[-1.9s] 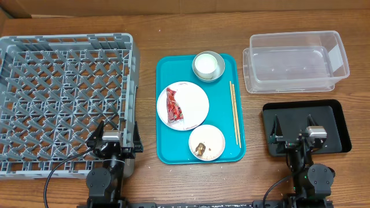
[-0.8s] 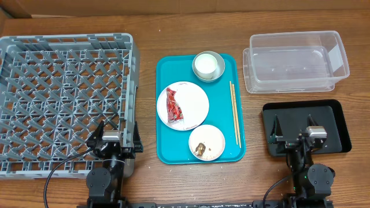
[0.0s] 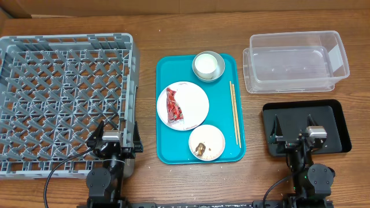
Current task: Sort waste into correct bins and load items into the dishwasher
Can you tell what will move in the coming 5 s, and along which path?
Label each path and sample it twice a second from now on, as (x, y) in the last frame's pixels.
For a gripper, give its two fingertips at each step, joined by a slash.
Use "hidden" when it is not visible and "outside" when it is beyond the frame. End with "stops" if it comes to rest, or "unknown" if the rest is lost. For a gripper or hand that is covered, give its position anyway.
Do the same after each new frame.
white paper napkin: (185, 106) (185, 106) (185, 106) (185, 106) (185, 106) (185, 107) (186, 108) (187, 109) (188, 110) (190, 112) (199, 99)
robot's right gripper: (276, 116)/(308, 116) (276, 116)/(308, 116) (276, 116)/(308, 116) (262, 125)/(288, 109) (287, 112)/(311, 95) (222, 56)/(249, 52) (186, 86)/(208, 86) (184, 104)/(198, 106) (185, 108)/(193, 109) (195, 107)/(195, 107) (196, 86)/(196, 86)

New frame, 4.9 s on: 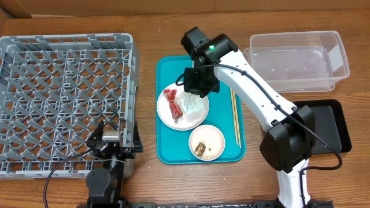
white paper napkin: (192, 103) (227, 85) (262, 67) (270, 64) stops
red wrapper: (173, 105) (173, 105) (173, 105) (173, 105) (173, 105) (173, 105) (174, 106) (196, 98) (250, 73) (276, 65) (276, 66)
robot's right gripper: (195, 92)/(195, 92) (266, 43)/(266, 43) (282, 53)/(283, 56) (264, 36)/(274, 46) (171, 99)/(190, 95) (170, 112)/(187, 106) (177, 111)/(182, 109) (176, 99)/(176, 99) (260, 49)/(261, 50) (281, 37)/(290, 61) (210, 58)/(233, 66)

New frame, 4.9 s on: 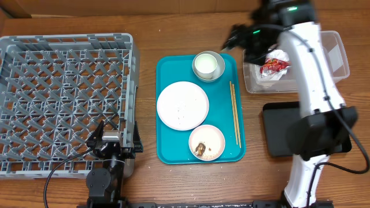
white paper napkin: hidden hidden hidden hidden (265, 46) (286, 66) (296, 76) stops
robot's left gripper: (104, 122)/(135, 122) (104, 122)/(135, 122) (104, 122)/(135, 122) (104, 122)/(135, 122) (104, 122)/(135, 122) (104, 122)/(135, 122) (104, 122)/(135, 122) (104, 122)/(135, 122) (104, 122)/(135, 122) (104, 120)/(136, 121) (106, 103)/(143, 116)
robot's right gripper: (221, 51)/(242, 61) (172, 106)/(190, 105) (179, 111)/(188, 112) (185, 113)/(185, 113) (222, 46)/(222, 46) (303, 37)/(310, 50) (277, 25)/(297, 46) (202, 45)/(230, 47) (281, 24)/(304, 44) (310, 25)/(326, 51) (309, 25)/(326, 51)

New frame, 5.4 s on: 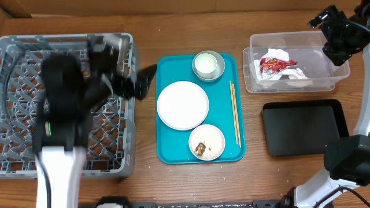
white cup: (206, 65) (206, 65) (206, 65) (206, 65) (206, 65) (206, 65) (206, 65) (196, 52) (142, 40) (69, 49) (55, 63)
robot's left gripper: (126, 50)/(156, 65) (171, 41)/(196, 51) (208, 49)/(226, 61) (212, 66)/(220, 70) (210, 64)/(218, 68) (210, 69)/(218, 73) (214, 70)/(215, 70) (219, 49)/(219, 49) (128, 18)/(128, 18) (56, 39)/(56, 39) (43, 57)/(43, 57)

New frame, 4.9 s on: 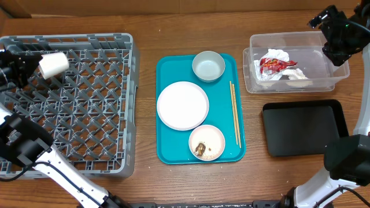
white cup: (54, 65) (62, 58) (66, 67) (62, 67) (58, 67) (52, 82) (55, 82) stops
robot's left gripper: (43, 57)/(43, 57) (51, 51)/(51, 51) (55, 59)/(55, 59) (54, 62)/(54, 61) (49, 67)/(49, 67) (46, 94)/(46, 94) (29, 88)/(29, 88) (98, 36)/(115, 26) (205, 50)/(225, 61) (214, 72)/(228, 83) (215, 80)/(216, 81)

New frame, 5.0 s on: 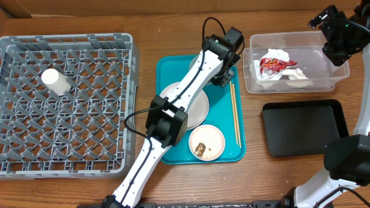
grey bowl: (205, 68) (197, 57) (128, 35) (60, 41) (43, 66) (60, 90) (47, 98) (53, 96) (45, 95) (46, 95) (38, 108)
robot's left gripper: (215, 80)/(216, 81) (213, 62)/(213, 62) (144, 28)/(144, 28) (60, 26)/(60, 26) (46, 53)/(46, 53) (67, 82)/(67, 82) (47, 89)/(47, 89) (50, 90)/(50, 90) (44, 89)/(44, 89) (48, 92)/(47, 91) (41, 123)/(38, 106)

